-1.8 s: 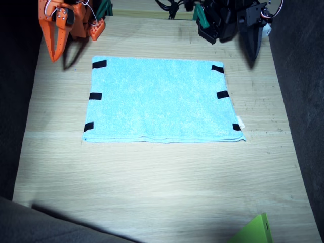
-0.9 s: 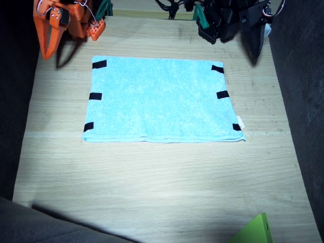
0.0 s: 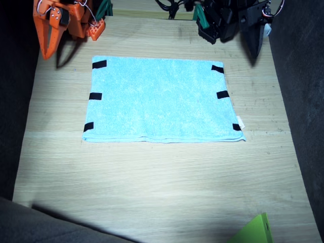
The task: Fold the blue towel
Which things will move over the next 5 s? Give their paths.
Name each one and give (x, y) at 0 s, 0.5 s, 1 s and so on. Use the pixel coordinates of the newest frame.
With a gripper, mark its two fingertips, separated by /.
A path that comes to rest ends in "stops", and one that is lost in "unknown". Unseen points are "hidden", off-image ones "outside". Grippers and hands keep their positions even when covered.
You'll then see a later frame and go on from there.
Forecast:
left gripper: (45, 59)/(47, 59) (44, 59)/(46, 59) (47, 70)/(49, 69) (75, 79)/(83, 78) (79, 80)/(93, 79) (73, 81)/(88, 81) (80, 83)/(95, 83) (83, 90)/(95, 90) (81, 84)/(95, 85) (84, 82)/(97, 82) (90, 88)/(102, 87)
right gripper: (254, 59)/(256, 59) (254, 59)/(256, 59) (259, 70)/(261, 69) (250, 78)/(252, 77) (246, 80)/(248, 79) (246, 79)/(248, 78) (242, 80)/(244, 79) (241, 80)/(244, 79) stops

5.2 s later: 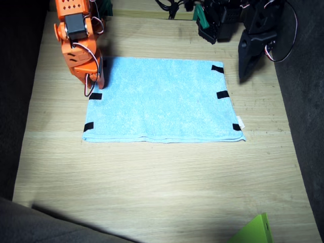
blue towel: (161, 100) (162, 99) (167, 99) (174, 98) (178, 97) (181, 97) stops
left gripper: (91, 89)/(101, 89) (98, 82)/(103, 81) (111, 75)/(115, 74) (128, 70)/(132, 68) (142, 71)/(144, 69) (150, 80)/(152, 77) (154, 80)/(156, 77) (151, 79)/(154, 75) (148, 77)/(153, 72) (145, 77)/(150, 72) (140, 79)/(146, 74)
right gripper: (240, 80)/(244, 79) (239, 78)/(243, 76) (237, 77)/(241, 75) (234, 78)/(239, 76) (235, 81)/(239, 79) (233, 83)/(238, 81) (231, 83)/(236, 82) (231, 83)/(236, 82) (231, 84)/(236, 82) (230, 84)/(236, 83) (227, 85)/(235, 83)

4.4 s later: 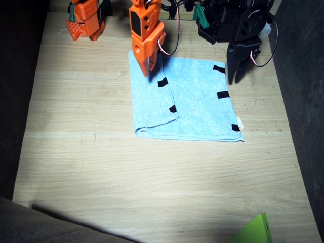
blue towel: (182, 96) (182, 96) (182, 96) (182, 97) (181, 99) (177, 99) (172, 97) (164, 94) (159, 93) (155, 89) (153, 88)
left gripper: (146, 76)/(151, 71) (141, 79)/(147, 74) (137, 81)/(143, 76) (131, 82)/(138, 78) (120, 77)/(126, 73) (115, 72)/(122, 69) (114, 67)/(121, 64) (111, 66)/(117, 63) (104, 60)/(111, 58) (106, 62)/(113, 60) (108, 67)/(114, 65)
right gripper: (230, 84)/(236, 83) (228, 85)/(235, 83) (225, 85)/(234, 83) (222, 87)/(232, 85) (220, 92)/(227, 90) (210, 90)/(215, 87) (195, 81)/(200, 80) (180, 74)/(185, 75) (162, 73)/(166, 74) (154, 77)/(157, 77) (148, 82)/(150, 79)

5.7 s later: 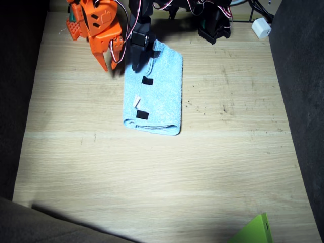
left gripper: (107, 71)/(113, 69) (93, 71)/(97, 69) (80, 70)/(82, 68) (68, 85)/(70, 84) (63, 92)/(65, 91) (61, 89)/(63, 89) (64, 93)/(66, 92) (62, 97)/(64, 97) (60, 97)/(62, 96) (56, 94)/(58, 93) (55, 95)/(57, 94)
right gripper: (135, 70)/(139, 68) (150, 74)/(153, 73) (165, 77)/(167, 77) (151, 57)/(154, 58) (146, 53)/(148, 53) (148, 64)/(150, 64) (155, 69)/(157, 69) (151, 51)/(154, 51) (147, 49)/(150, 50) (145, 56)/(148, 56) (147, 54)/(149, 54)

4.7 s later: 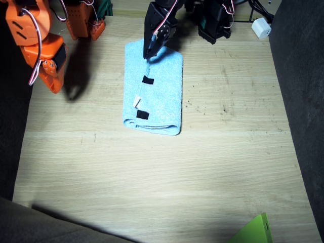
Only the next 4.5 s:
left gripper: (55, 93)/(57, 92) (56, 95)/(58, 95) (57, 98)/(59, 97) (52, 95)/(55, 95) (48, 93)/(51, 92) (56, 89)/(58, 88) (60, 82)/(62, 82) (60, 69)/(62, 68) (54, 63)/(56, 62) (56, 63)/(58, 62)
right gripper: (145, 59)/(147, 59) (148, 52)/(151, 52) (152, 45)/(154, 45) (148, 53)/(151, 53) (144, 62)/(147, 62) (194, 87)/(199, 89) (256, 86)/(258, 85) (249, 67)/(251, 66) (251, 62)/(253, 61) (242, 62)/(244, 62)

